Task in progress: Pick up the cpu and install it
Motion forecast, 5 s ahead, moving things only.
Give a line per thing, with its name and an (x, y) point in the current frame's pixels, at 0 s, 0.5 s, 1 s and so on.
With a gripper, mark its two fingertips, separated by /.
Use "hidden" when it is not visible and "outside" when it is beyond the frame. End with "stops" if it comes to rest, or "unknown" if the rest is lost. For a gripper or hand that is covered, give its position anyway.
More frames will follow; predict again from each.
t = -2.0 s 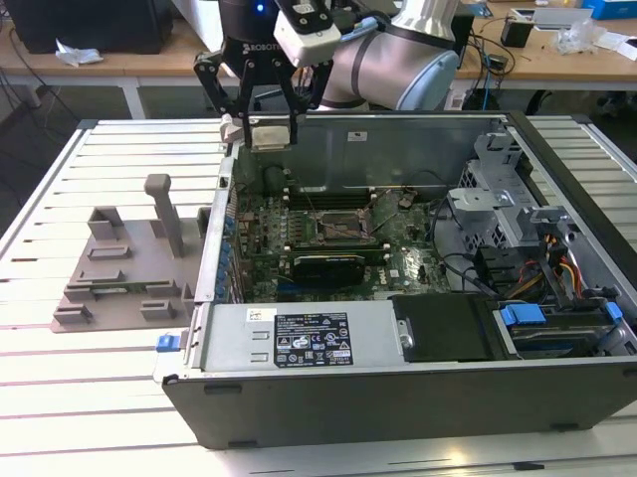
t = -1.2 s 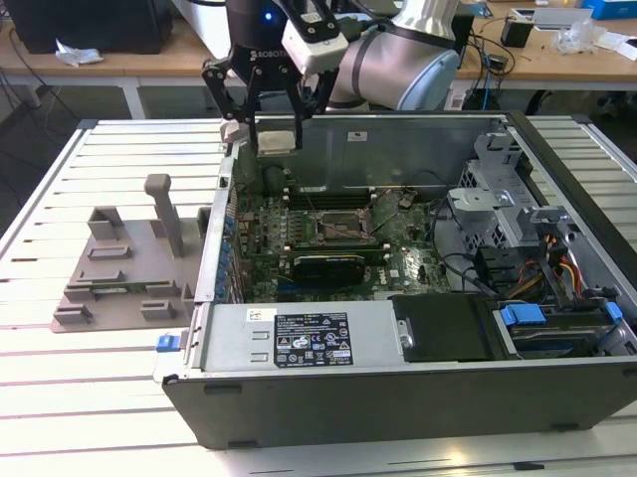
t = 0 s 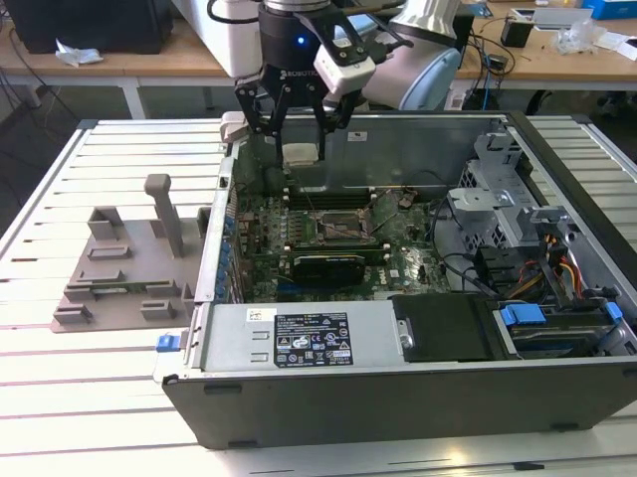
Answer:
silver CPU chip: (301, 155) (305, 158) (309, 161) (314, 164) (318, 166) (322, 168) (326, 169) (330, 172) (334, 175) (340, 180) (344, 183)
gripper: (317, 156)/(282, 159) (322, 159)/(287, 161) (326, 162)/(292, 164) (329, 165)/(296, 167) (333, 167)/(299, 169) (336, 170)/(303, 172) (341, 172)/(309, 174) (344, 172)/(313, 174) (347, 175)/(316, 177) (354, 181)/(323, 183) (357, 184)/(327, 186)

